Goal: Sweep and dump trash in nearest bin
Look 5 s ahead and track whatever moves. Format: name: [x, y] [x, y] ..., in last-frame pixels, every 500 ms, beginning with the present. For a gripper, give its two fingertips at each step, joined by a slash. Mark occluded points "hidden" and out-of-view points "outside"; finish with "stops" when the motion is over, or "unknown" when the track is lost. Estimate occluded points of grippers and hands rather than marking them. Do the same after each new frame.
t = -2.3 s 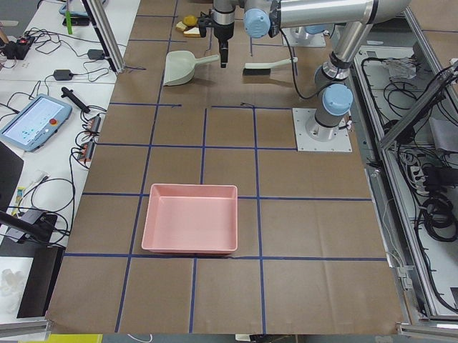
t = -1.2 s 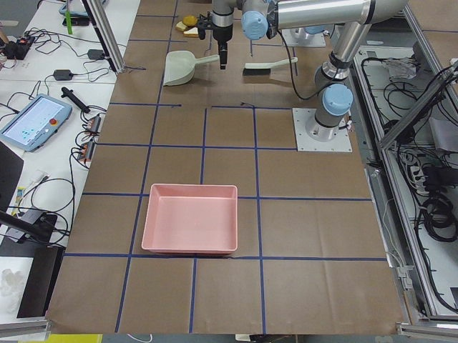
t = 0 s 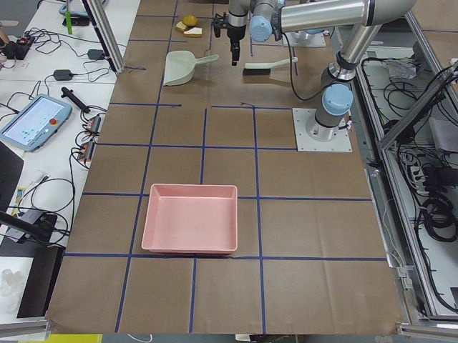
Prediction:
robot's left gripper: [235, 65]/[234, 52] [250, 62]/[248, 50] [257, 63]/[256, 51] [262, 64]/[261, 51] [264, 61]/[264, 48] [270, 64]/[270, 52] [276, 68]/[276, 56] [279, 69]/[278, 57] [282, 70]/[280, 59] [281, 68]/[280, 62] [281, 66]/[281, 63]

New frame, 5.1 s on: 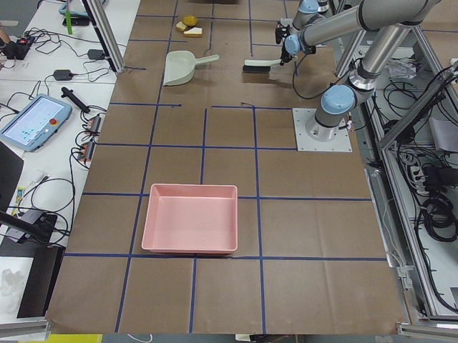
hand brush with black bristles: [266, 65] [260, 61] [250, 59] [234, 61] [219, 62] [213, 64] [208, 65] [207, 67] [208, 70] [209, 73] [210, 75]
robot's left gripper: [281, 66]/[281, 62] [279, 61]/[278, 58] [268, 58]/[267, 55] [250, 58]/[250, 54] [236, 61]/[236, 57] [227, 61]/[227, 57] [225, 62]/[224, 58] [223, 68]/[223, 64] [225, 71]/[225, 67] stops
robot's right gripper: outside outside outside outside outside [213, 1]/outside [207, 16]/[208, 6] [203, 36]/[205, 26] [206, 50]/[208, 39] [205, 58]/[206, 47] [203, 62]/[205, 51]

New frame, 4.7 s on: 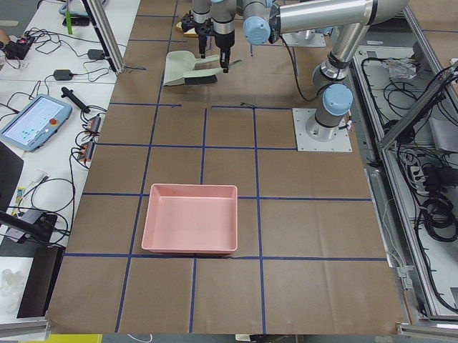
pale green dustpan: [183, 67] [183, 67] [183, 67] [183, 67] [182, 66] [182, 65] [181, 57] [179, 48] [180, 33] [181, 18] [185, 9]
robot's right gripper: [204, 59]/[206, 48] [202, 64]/[204, 53] [203, 68]/[204, 57] [203, 68]/[204, 58] [203, 67]/[204, 59] [202, 64]/[203, 61] [201, 61]/[201, 57] [201, 50]/[201, 46] [201, 30]/[202, 27] [202, 13]/[202, 10] outside

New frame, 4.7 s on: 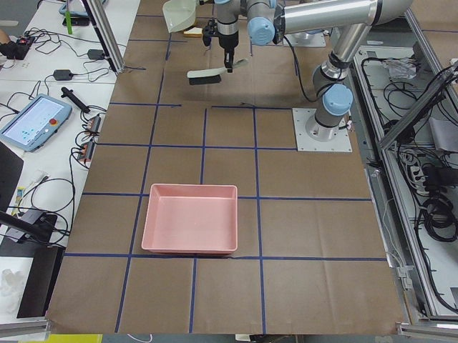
hand brush with black bristles: [213, 74] [213, 74] [213, 74] [213, 74] [212, 71] [208, 61] [204, 52] [199, 42] [195, 34] stops
pale green dustpan: [181, 13] [187, 7] [192, 2] hidden hidden hidden hidden [189, 5] stops
robot's left gripper: [230, 72]/[231, 68] [230, 72]/[231, 68] [230, 72]/[231, 68] [230, 73]/[231, 69] [230, 71]/[231, 67] [225, 61]/[226, 57] [220, 53]/[221, 50] [212, 40]/[213, 37] [209, 35]/[210, 31] [207, 33]/[208, 30] [208, 31]/[208, 28]
robot's right gripper: [203, 7]/[202, 4] outside outside outside outside outside outside outside outside outside outside

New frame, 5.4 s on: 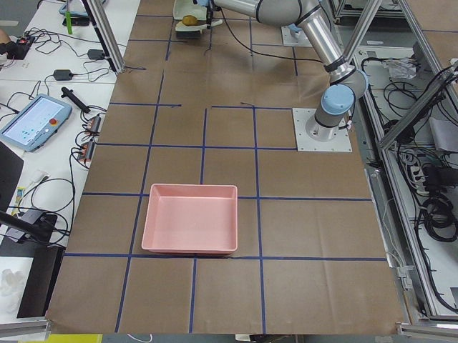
hand brush with black bristles: [195, 29] [197, 24] [199, 18] [201, 14] [203, 12] [205, 10] [206, 9] [215, 16] [227, 26] [239, 37] [247, 47]
round yellow-orange food item: [190, 20] [189, 15] [188, 10] [187, 7] [186, 6] [185, 4] [185, 4] [185, 5] [185, 6] [186, 8] hidden
small bread chunk: [181, 26] [181, 21] [182, 17] [182, 15] [181, 14] [181, 14] [181, 14] [181, 14] [181, 16] [182, 17] [183, 12]
robot's left gripper: [208, 30]/[209, 27] [209, 26]/[209, 23] [212, 19]/[212, 16] [217, 8]/[217, 4] outside outside [221, 1]/outside [228, 10]/[227, 6] [241, 21]/[240, 18] [256, 36]/[255, 33] [271, 52]/[271, 49]

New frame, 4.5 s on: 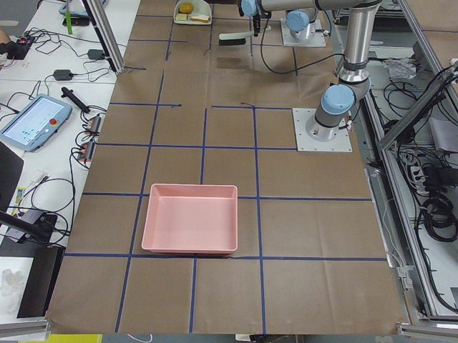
hand brush with black bristles: [240, 37] [248, 47] [255, 57] [263, 67] stops
pale green dustpan: [192, 11] [194, 8] [195, 4] [197, 1] hidden hidden hidden hidden hidden hidden hidden
small bread chunk: [182, 17] [183, 12] [184, 6] [185, 1] hidden hidden hidden hidden hidden hidden hidden
pale bread slice: [200, 19] [202, 13] [203, 7] [205, 2] hidden hidden hidden hidden hidden hidden hidden
robot's left gripper: [256, 37]/[256, 34] [272, 53]/[272, 50] [278, 63]/[278, 59] [280, 67]/[279, 64] [278, 67]/[278, 64] [277, 67]/[277, 64] [276, 68]/[276, 65] [276, 69]/[275, 65] [275, 70]/[274, 63] [265, 59]/[263, 48] [251, 54]/[251, 41]

